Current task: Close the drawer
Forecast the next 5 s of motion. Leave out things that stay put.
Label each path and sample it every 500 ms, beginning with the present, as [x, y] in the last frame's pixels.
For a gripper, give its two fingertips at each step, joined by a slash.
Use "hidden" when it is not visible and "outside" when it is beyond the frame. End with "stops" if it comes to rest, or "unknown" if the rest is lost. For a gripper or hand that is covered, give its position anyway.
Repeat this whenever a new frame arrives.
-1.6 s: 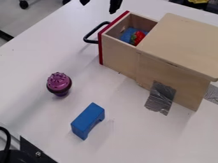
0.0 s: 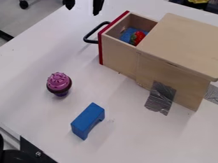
wooden drawer with red front and black handle: [127, 43] [127, 43] [127, 43] [127, 43] [128, 43] [129, 43] [131, 45] [137, 47] [150, 53] [152, 54] [161, 59]
red toy strawberry: [138, 38] [138, 38] [138, 38] [138, 38] [139, 39] [141, 39] [143, 40] [146, 42] hidden hidden hidden
flat blue block: [134, 38] [134, 38] [134, 38] [134, 38] [135, 39] [136, 39] [138, 40] [141, 42] hidden hidden hidden
black robot gripper: [69, 10]/[95, 15] [72, 15]/[97, 20] [74, 20]/[98, 25] [77, 24]/[100, 28] [85, 25]/[108, 26] [92, 26]/[115, 25] [94, 32]/[116, 28] [100, 35]/[122, 31] [112, 38]/[136, 35] [112, 41]/[136, 39] [120, 49]/[144, 44]

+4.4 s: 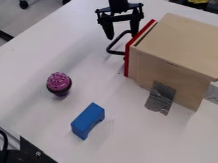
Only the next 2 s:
wooden drawer with red front and black handle: [151, 53] [160, 58] [161, 59] stops
black robot gripper: [111, 40]/[134, 37] [119, 48]/[143, 43] [115, 41]/[140, 39] [104, 18]/[131, 23] [97, 7]/[126, 13]

